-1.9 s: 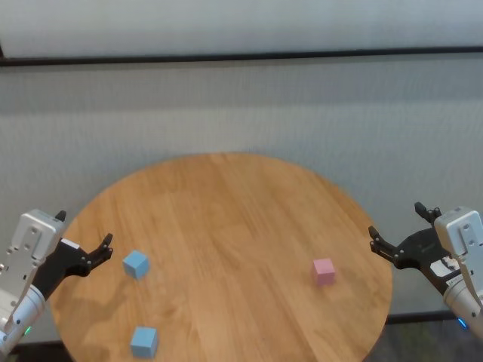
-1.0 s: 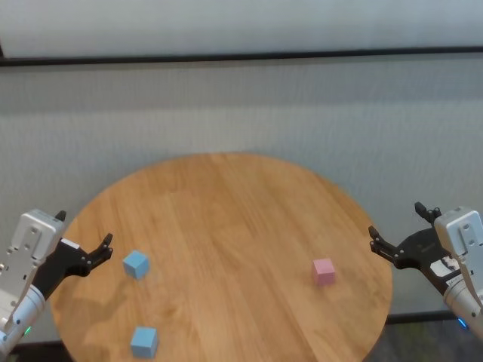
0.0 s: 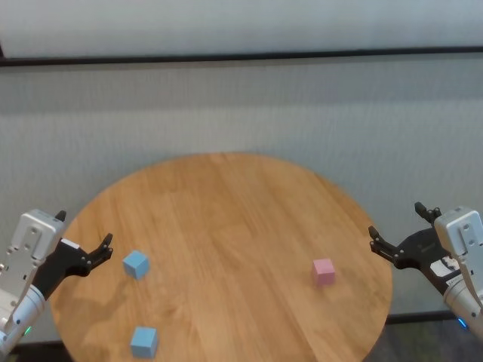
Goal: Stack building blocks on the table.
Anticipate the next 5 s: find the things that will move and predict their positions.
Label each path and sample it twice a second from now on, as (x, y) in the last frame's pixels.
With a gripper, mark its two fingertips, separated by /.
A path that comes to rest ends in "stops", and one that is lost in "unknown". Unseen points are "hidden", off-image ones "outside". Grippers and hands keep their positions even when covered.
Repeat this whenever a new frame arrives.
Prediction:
robot's left gripper: (61, 208)/(105, 230) (61, 208)/(105, 230) (61, 208)/(105, 230) (58, 207)/(101, 230) (50, 205)/(93, 230) (52, 204)/(93, 231) (58, 201)/(98, 230) (76, 205)/(111, 239) (91, 224)/(120, 264) (96, 238)/(122, 279) (100, 241)/(126, 281)

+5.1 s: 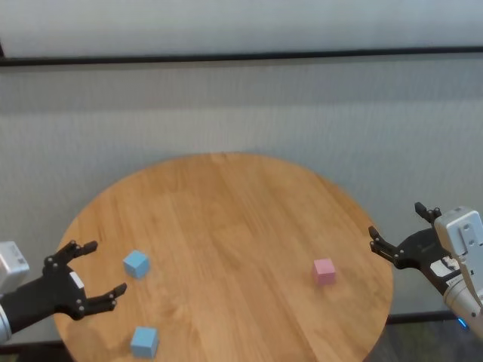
robot's left gripper: (101, 241)/(128, 281) (113, 254)/(139, 294) (122, 271)/(147, 312) (124, 285)/(147, 327) (126, 293)/(148, 336) (132, 300)/(152, 344) (138, 304)/(157, 349) (143, 307)/(161, 351) (144, 311)/(162, 355) (146, 313)/(164, 357) (149, 313)/(167, 357)

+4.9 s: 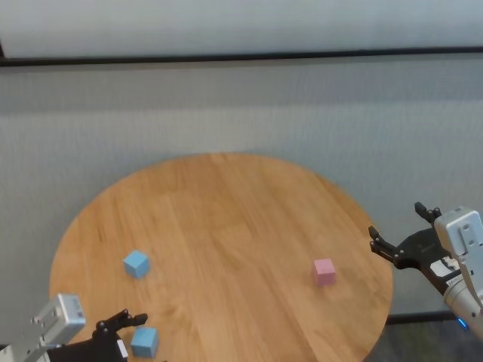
light blue cube: (144, 342) (145, 342) (146, 344) (147, 345) (152, 350) (161, 337) (171, 325) (197, 314) (223, 304) (229, 303) (234, 303)
robot's left gripper: (148, 313)/(167, 357) (149, 315)/(168, 358) (151, 317)/(169, 360) (152, 319)/(170, 360) (155, 324)/(169, 355) (160, 322)/(169, 342) (175, 307)/(183, 324) (201, 295)/(210, 313) (223, 287)/(231, 305) (234, 287)/(242, 304) (238, 286)/(246, 302)

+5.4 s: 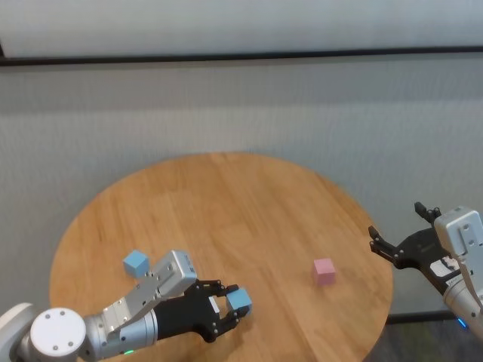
light blue cube: (239, 302) (237, 305) (235, 307) (233, 309) stops
robot's left gripper: (239, 285)/(247, 302) (238, 287)/(246, 304) (236, 289)/(244, 306) (233, 283)/(245, 307) (224, 257)/(244, 293) (204, 230)/(229, 267) (190, 224)/(215, 261) stops
robot's right gripper: (371, 229)/(413, 208) (371, 229)/(413, 208) (371, 229)/(413, 208) (371, 229)/(413, 208) (371, 229)/(413, 208) (371, 229)/(413, 208) (374, 227)/(416, 206) (377, 220)/(419, 197) (365, 219)/(403, 193) (361, 243)/(395, 213) (358, 264)/(391, 234)

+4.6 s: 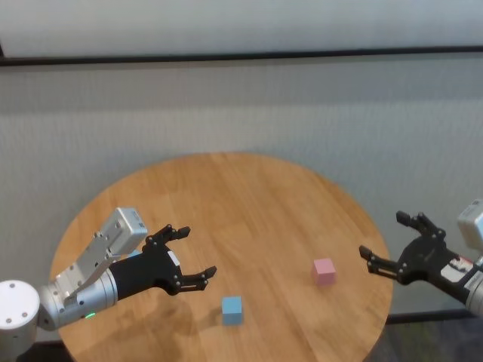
robot's right gripper: (360, 248)/(394, 219) (357, 265)/(390, 235) (349, 268)/(381, 239) (337, 271)/(367, 242) (332, 276)/(362, 247) (331, 279)/(361, 250) (329, 284)/(358, 252) (327, 287)/(354, 255) (323, 284)/(350, 253) (315, 279)/(343, 249) (312, 280)/(340, 252)

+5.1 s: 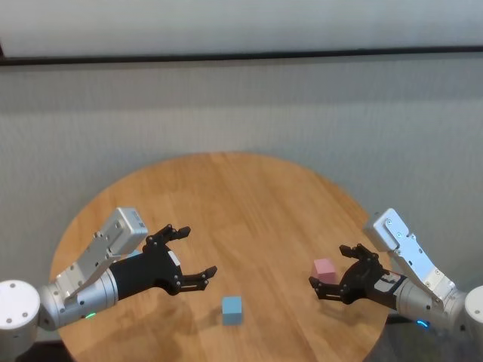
pink cube: (324, 272) (324, 272) (324, 272) (324, 272) (324, 272) (324, 272) (323, 272) (323, 270) (323, 264) (312, 253) (294, 246)
robot's right gripper: (311, 281)/(340, 253) (311, 286)/(340, 258) (312, 289)/(340, 261) (310, 288)/(339, 261) (307, 287)/(335, 259) (306, 287)/(333, 260) (310, 282)/(331, 262) (316, 275)/(329, 264) (319, 270)/(330, 260) (307, 259)/(317, 247) (270, 255)/(279, 242)

